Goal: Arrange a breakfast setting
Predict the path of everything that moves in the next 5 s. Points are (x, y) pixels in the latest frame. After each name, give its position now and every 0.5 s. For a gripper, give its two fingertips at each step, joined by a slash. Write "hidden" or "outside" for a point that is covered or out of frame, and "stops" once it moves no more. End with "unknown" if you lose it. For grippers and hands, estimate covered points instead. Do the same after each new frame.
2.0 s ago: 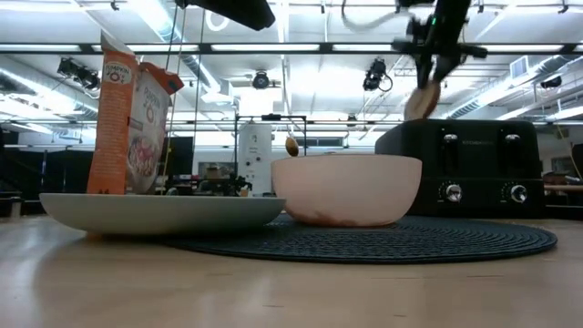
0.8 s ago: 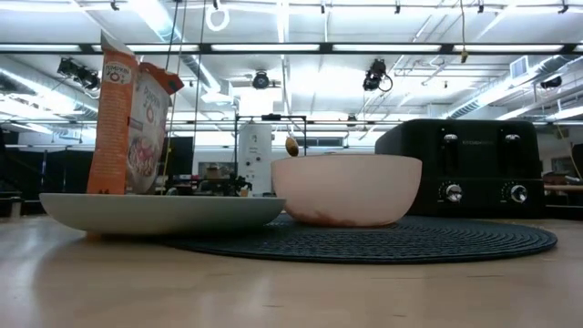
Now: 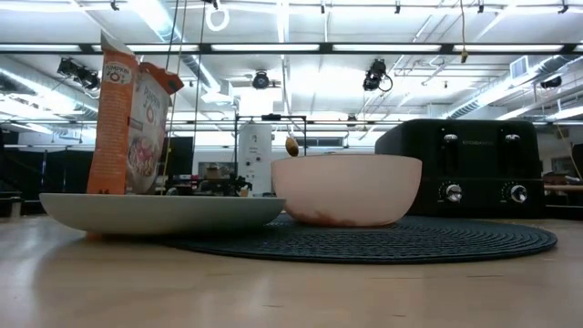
bagel half: hidden hidden hidden (200, 141) (214, 154) (214, 154) (210, 156) (207, 167) (189, 171) (171, 174) (179, 180)
robot's left gripper: outside outside (142, 84)/(144, 78) (183, 142)/(185, 136) (202, 153)/(205, 147) (200, 161)/(203, 156) (197, 153)/(200, 145) (193, 165)/(196, 156) (172, 173)/(176, 163) (154, 182)/(156, 172) (155, 189)/(158, 170)

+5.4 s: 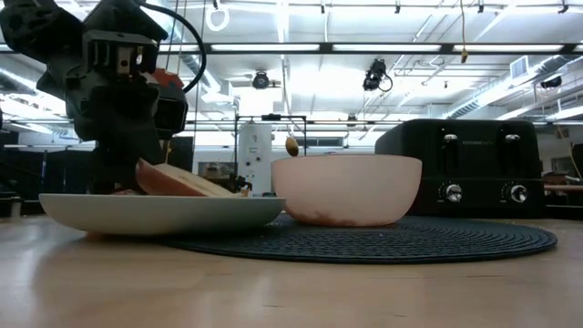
bagel half: (187, 187) (189, 202) (207, 202) (207, 202) (209, 201) (202, 201) (200, 202) (201, 202) (196, 201) (177, 200) (168, 200)
pink bowl: (346, 190) (346, 190) (346, 190) (346, 190) (346, 190) (341, 190) (340, 190) (339, 190) (336, 190) stops
dark round woven placemat: (352, 237) (352, 237) (352, 237) (352, 237) (352, 237) (342, 236) (340, 236) (337, 235) (331, 234) stops
robot's left gripper: (153, 193)/(157, 162) (121, 209)/(123, 182) (173, 56)/(164, 8) (203, 139)/(202, 130) (190, 193)/(189, 193) (171, 203)/(170, 204) (177, 142)/(176, 142) (199, 193)/(199, 193) (179, 195)/(179, 196) (168, 200)/(168, 201) (153, 200)/(153, 201)

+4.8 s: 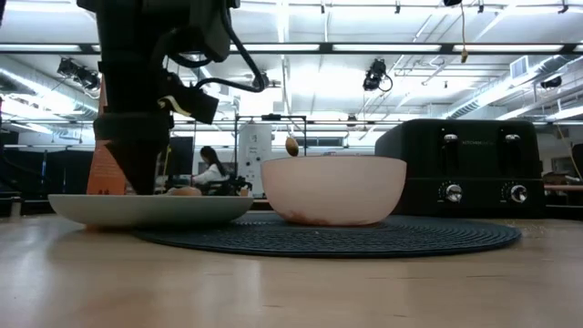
bagel half: (166, 200) (171, 200) (176, 200) stops
robot's left gripper: (145, 200)/(145, 201) (175, 199)/(175, 200) (181, 171)/(181, 171) outside outside outside stops

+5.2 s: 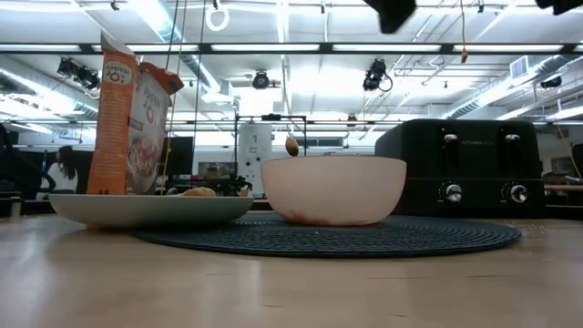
amber drinking glass: hidden hidden hidden (47, 29) (135, 27) (221, 14) (294, 13) (313, 60) (332, 106) (336, 119) (337, 88)
robot's right gripper: outside outside outside outside/(70, 56) outside/(75, 55) outside/(91, 22) (280, 14)/(301, 34) (332, 105)/(360, 109) (317, 129)/(344, 138) (304, 140)/(331, 149) (303, 111)/(329, 118)

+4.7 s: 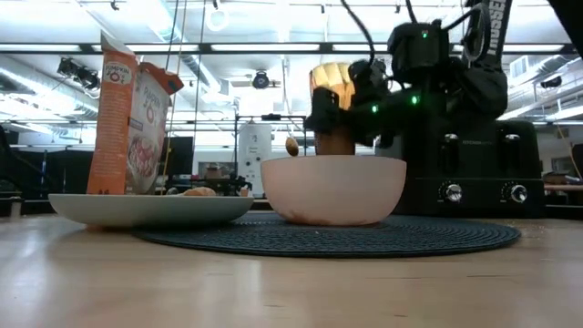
amber drinking glass: (333, 115) (339, 71) (358, 34) (380, 0) (364, 3) (349, 6) (343, 16) (349, 19) (336, 18) (332, 26) (327, 33)
robot's left gripper: outside outside outside outside (340, 26)/outside (347, 34)/(354, 9) (343, 50)/(351, 30) (341, 54)/(349, 36) (344, 47)/(354, 23) (342, 73)/(351, 60) (341, 73)/(350, 60)
robot's right gripper: (303, 125)/(330, 134) (303, 90)/(324, 101) (327, 19)/(330, 45) outside outside outside/(313, 18) outside/(322, 27) (335, 2)/(337, 32) outside/(326, 29) (320, 17)/(324, 43) (326, 20)/(330, 44)

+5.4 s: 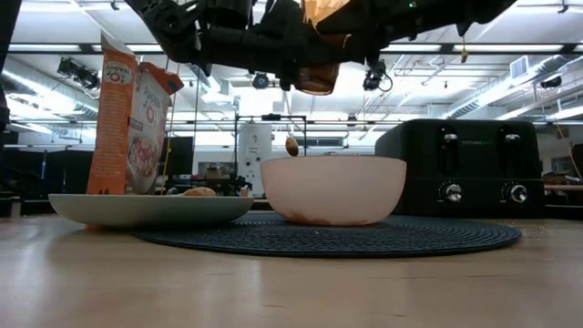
amber drinking glass: (323, 39) (325, 36) (328, 33) (324, 57) (323, 73) (322, 74) (335, 92) (352, 116) (357, 138) (362, 161) (361, 160)
robot's left gripper: (342, 68)/(352, 51) (342, 70)/(351, 55) (346, 54)/(353, 37) (331, 100)/(341, 90) (325, 110)/(336, 104) (324, 113)/(334, 107) (324, 108)/(337, 99) (266, 105)/(265, 91) (213, 86)/(186, 62) (189, 40)/(154, 9) (207, 53)/(191, 34)
robot's right gripper: (314, 30)/(319, 52) (318, 27)/(321, 49) (331, 5)/(331, 31) outside (334, 24)/(328, 36) (338, 38)/(335, 42) (341, 44)/(340, 44) (359, 81)/(359, 81) (373, 125)/(372, 125) (362, 130)/(362, 130) (361, 129)/(360, 129)

